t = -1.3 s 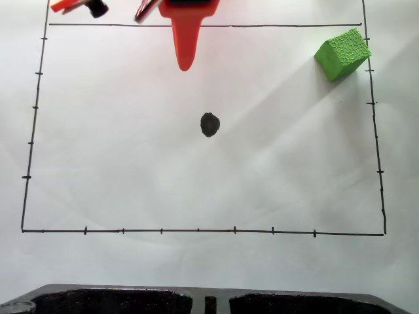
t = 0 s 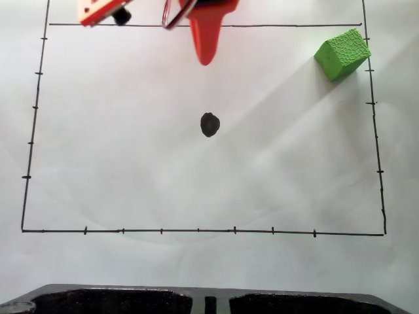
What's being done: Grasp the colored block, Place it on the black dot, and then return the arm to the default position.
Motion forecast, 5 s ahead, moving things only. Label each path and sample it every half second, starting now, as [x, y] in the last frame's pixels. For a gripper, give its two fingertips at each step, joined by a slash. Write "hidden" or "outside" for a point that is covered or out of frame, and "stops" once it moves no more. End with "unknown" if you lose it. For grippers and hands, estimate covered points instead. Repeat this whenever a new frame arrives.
green foam block: [342, 54] [342, 54] [342, 54] [342, 54] [342, 54] [342, 54] [342, 54] [340, 54] [339, 54] [324, 61] [295, 76]
orange robot gripper: [206, 64]/[205, 59] [262, 40]/[260, 34] [311, 30]/[305, 14] [344, 47]/[328, 6] [352, 71]/[326, 18] [358, 78]/[329, 26] [355, 82]/[329, 33] [351, 75]/[330, 37] [346, 68]/[331, 41] [332, 74]/[317, 49] [301, 90]/[289, 64]

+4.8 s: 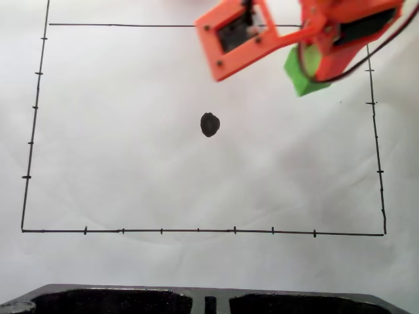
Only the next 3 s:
green foam block: [312, 67] [270, 90] [228, 113] [209, 121] stops
orange robot gripper: [319, 80]/[304, 55] [275, 105]/[265, 78] [232, 130]/[225, 101] [215, 144]/[209, 109] [214, 150]/[205, 106] [207, 125]/[194, 84] [201, 82]/[184, 45]

